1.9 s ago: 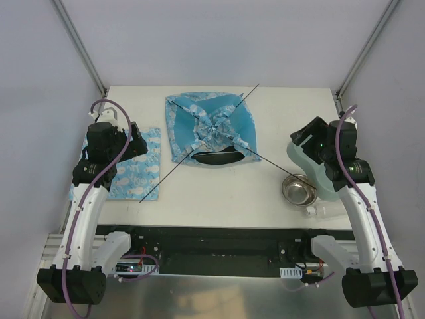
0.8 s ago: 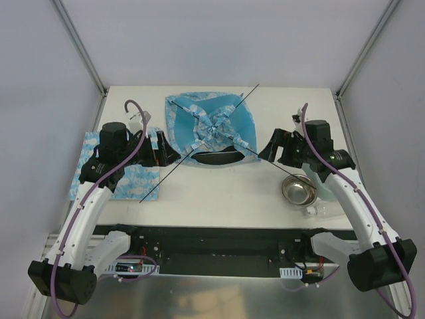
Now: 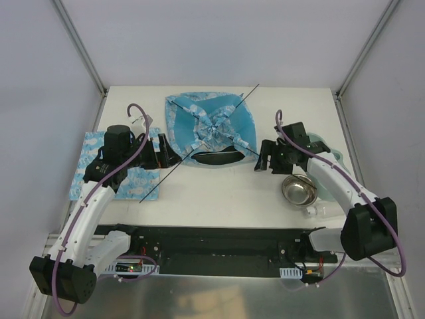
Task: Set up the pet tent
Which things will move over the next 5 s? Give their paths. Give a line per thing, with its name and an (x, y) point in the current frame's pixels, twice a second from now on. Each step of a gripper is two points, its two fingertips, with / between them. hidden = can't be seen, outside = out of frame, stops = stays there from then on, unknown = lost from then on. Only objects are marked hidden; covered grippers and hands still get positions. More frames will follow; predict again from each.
blue fabric pet tent with black poles: (212, 130) (212, 130) (211, 130) (211, 130) (218, 128) (218, 128) (218, 128) (218, 128) (216, 126) (211, 122) (203, 110)
robot's left gripper: (163, 158)/(181, 157) (163, 158)/(181, 158) (164, 161)/(182, 160) (163, 163)/(181, 161) (153, 161)/(174, 157) (150, 161)/(171, 156) (155, 163)/(175, 158) (164, 162)/(183, 158) stops
robot's right gripper: (255, 169)/(271, 171) (258, 155)/(278, 156) (254, 166)/(266, 165) (250, 174)/(250, 174) (241, 179)/(241, 179) (230, 180)/(230, 180) (231, 181)/(242, 184) (234, 201)/(245, 202) (237, 206)/(237, 206) (225, 186)/(225, 186) (211, 165)/(211, 165)

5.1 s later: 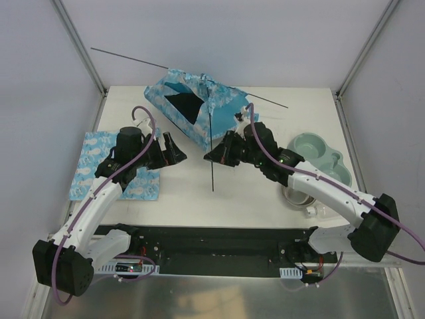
blue fabric pet tent with black poles: (201, 106) (197, 92) (194, 89) (195, 89) (197, 88) (201, 87) (204, 95) (202, 97) stops
robot's left gripper: (168, 159)/(186, 155) (178, 143)/(194, 143) (191, 132)/(204, 138) (193, 133)/(195, 134) (194, 134)/(194, 134) (195, 141)/(195, 142) (190, 151)/(191, 151) (188, 154)/(188, 155) stops
robot's right gripper: (206, 156)/(206, 156) (196, 138)/(196, 138) (195, 132)/(195, 132) (195, 132)/(195, 132) (196, 133)/(196, 133) (198, 122)/(198, 122) (199, 117)/(199, 117) (197, 113)/(197, 113) stops

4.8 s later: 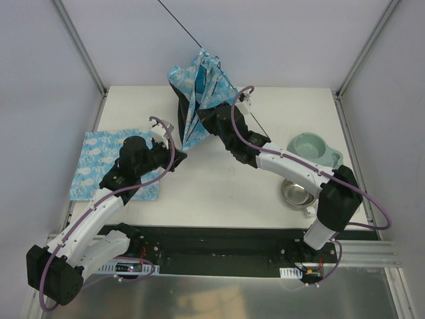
blue fabric pet tent with black poles: (202, 97) (199, 96) (195, 92) (194, 92) (194, 92) (192, 94) (183, 96) (187, 92) stops
robot's right gripper: (200, 111)/(200, 111) (199, 113)/(199, 113) (192, 115)/(192, 115) (186, 121)/(186, 121) (181, 129)/(186, 130) (181, 138)/(185, 139) (180, 145)/(180, 145) (182, 128)/(182, 128) (183, 118)/(183, 118) (185, 113)/(185, 114) (186, 110)/(187, 110)

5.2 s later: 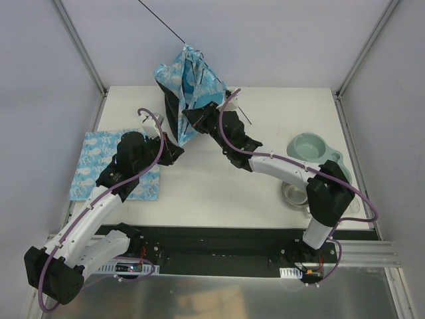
blue fabric pet tent with black poles: (189, 91) (179, 91) (163, 92) (162, 92) (159, 93) (159, 93) (157, 93) (150, 95) (144, 97) (128, 74) (129, 79)
robot's left gripper: (184, 150)/(184, 150) (183, 150)/(183, 150) (183, 151)/(183, 151) (183, 153)/(184, 153) (183, 152)/(183, 152) (183, 152)/(184, 152) (183, 152)/(183, 152) (183, 151)/(183, 151) (182, 152)/(183, 152) (189, 169)/(189, 169) (151, 145)/(175, 145)
robot's right gripper: (186, 110)/(186, 110) (188, 110)/(188, 110) (189, 109)/(189, 109) (183, 110)/(183, 110) (180, 111)/(181, 111) (179, 110)/(179, 110) (178, 108)/(178, 108) (177, 106)/(177, 106) (175, 108)/(176, 108) (179, 103)/(179, 103) (177, 109)/(177, 109)

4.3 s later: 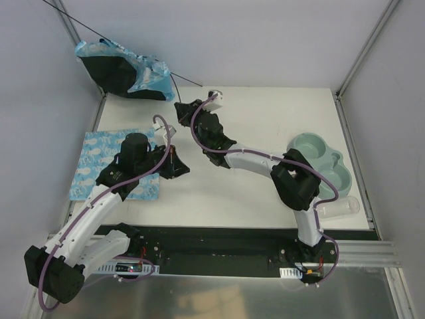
blue fabric pet tent with black poles: (127, 72) (129, 77) (130, 82) (130, 85) (131, 85) (131, 85) (131, 85) (131, 85) (131, 85) (133, 90) (155, 91)
robot's left gripper: (189, 168)/(190, 168) (170, 158)/(179, 159) (138, 136)/(162, 131) (146, 128)/(160, 129) (141, 124)/(159, 127) (136, 116)/(155, 121) (135, 116)/(156, 122) (147, 124)/(155, 126) (145, 121)/(153, 123) (152, 122)/(152, 122) (183, 116)/(184, 116)
robot's right gripper: (178, 103)/(178, 103) (177, 107)/(177, 107) (175, 109)/(175, 109) (173, 111)/(173, 111) (173, 112)/(173, 112) (173, 112)/(173, 112) (174, 111)/(174, 111) (173, 112)/(173, 112) (173, 111)/(173, 111) (175, 112)/(175, 112) (188, 109)/(189, 109)

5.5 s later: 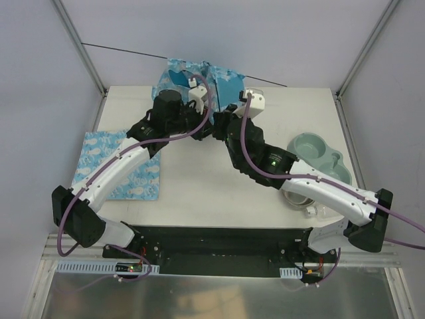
blue fabric pet tent with black poles: (200, 90) (203, 90) (197, 94) (197, 91) (198, 87) (202, 87) (208, 93) (211, 95) (210, 95) (209, 93) (209, 90)
robot's left gripper: (217, 129)/(217, 129) (217, 136)/(217, 136) (209, 139)/(210, 139) (201, 141)/(201, 141) (202, 142)/(203, 142) (200, 139)/(200, 139) (192, 142)/(192, 141) (191, 144)/(192, 144) (192, 146)/(192, 146) (192, 148)/(192, 148) (188, 142)/(188, 142)
robot's right gripper: (218, 113)/(218, 113) (213, 128)/(214, 128) (202, 136)/(203, 136) (196, 127)/(197, 127) (192, 116)/(192, 116) (186, 115)/(186, 116) (185, 123)/(191, 125) (185, 132)/(191, 133) (184, 134)/(186, 134) (184, 133)/(184, 133) (188, 124)/(188, 124)

